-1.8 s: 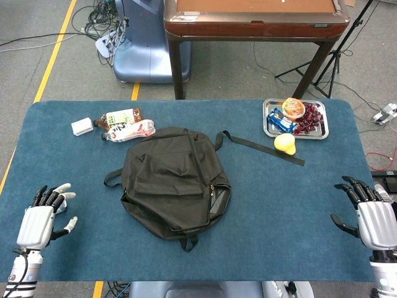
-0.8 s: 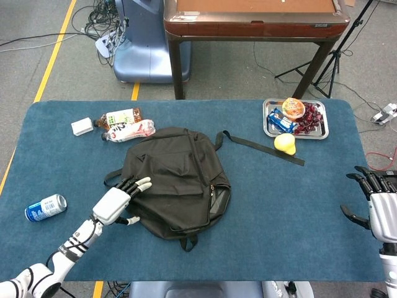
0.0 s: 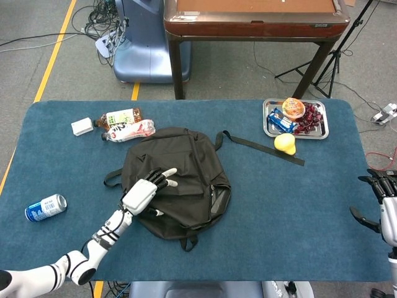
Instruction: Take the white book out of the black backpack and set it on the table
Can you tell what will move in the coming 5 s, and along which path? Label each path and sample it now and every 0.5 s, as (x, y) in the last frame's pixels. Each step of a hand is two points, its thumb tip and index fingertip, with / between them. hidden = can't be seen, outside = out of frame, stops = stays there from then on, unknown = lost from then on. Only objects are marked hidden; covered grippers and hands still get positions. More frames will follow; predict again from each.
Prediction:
left robot hand: (163, 214)/(177, 184) (163, 194)/(169, 188) (156, 186)/(161, 179) (148, 168)/(151, 159) (143, 164)/(146, 154) (142, 166)/(145, 156) (141, 167)/(143, 157) (140, 167)/(143, 157) stops
right robot hand: (350, 207)/(358, 178) (353, 208)/(360, 178) (344, 209)/(349, 178) (280, 211)/(273, 183) (218, 215)/(207, 193) (202, 214)/(191, 192) (197, 212)/(187, 193) (194, 214)/(184, 198) (193, 210)/(184, 194) (191, 207)/(183, 191) (187, 203)/(179, 188)

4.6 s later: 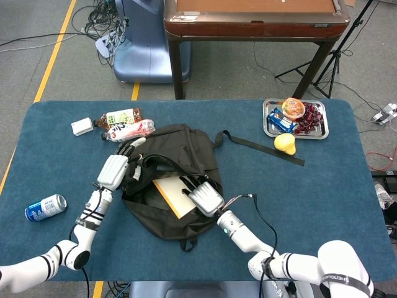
white book with yellow spine: (181, 190) (177, 189) (174, 186) (171, 184) (170, 182) (170, 180) (169, 178) (166, 182) (164, 186) (161, 189) (163, 194)
left robot hand: (139, 166)/(141, 156) (137, 166)/(140, 156) (136, 165)/(139, 154) (135, 163)/(138, 153) (135, 162)/(137, 152) (134, 161)/(136, 151) (133, 160)/(135, 149) (133, 158)/(135, 148) (132, 156)/(134, 147) (129, 154)/(131, 145) (128, 154)/(131, 145)
right robot hand: (190, 207)/(182, 191) (186, 202)/(178, 187) (182, 200)/(174, 184) (179, 197)/(171, 182) (178, 195)/(173, 182) (178, 194)/(174, 182) (178, 193)/(175, 181) (177, 196)/(174, 186) (174, 198)/(173, 191) (168, 199)/(170, 195) (166, 201)/(168, 197)

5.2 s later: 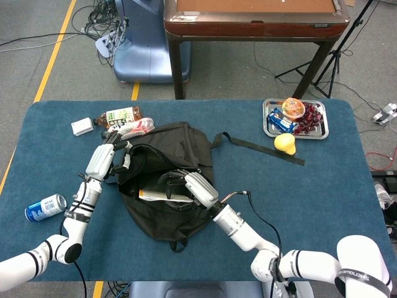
white book with yellow spine: (166, 197) (182, 196) (207, 194) (231, 184) (247, 170) (248, 158) (238, 167) (237, 184) (243, 189) (245, 192) (245, 192)
left robot hand: (128, 154)/(131, 145) (127, 156)/(129, 146) (125, 159)/(128, 148) (127, 165)/(131, 154) (131, 171)/(140, 164) (131, 171)/(140, 165) (130, 171)/(139, 164) (129, 172)/(138, 162) (130, 176)/(135, 157) (124, 181)/(120, 147) (96, 186)/(88, 146)
right robot hand: (166, 202)/(169, 198) (183, 201)/(186, 198) (209, 198)/(212, 194) (233, 187)/(238, 184) (246, 170)/(250, 168) (245, 161)/(245, 155) (231, 171)/(221, 145) (237, 177)/(228, 133) (256, 174)/(252, 129) (267, 177)/(265, 132) (285, 185)/(284, 139)

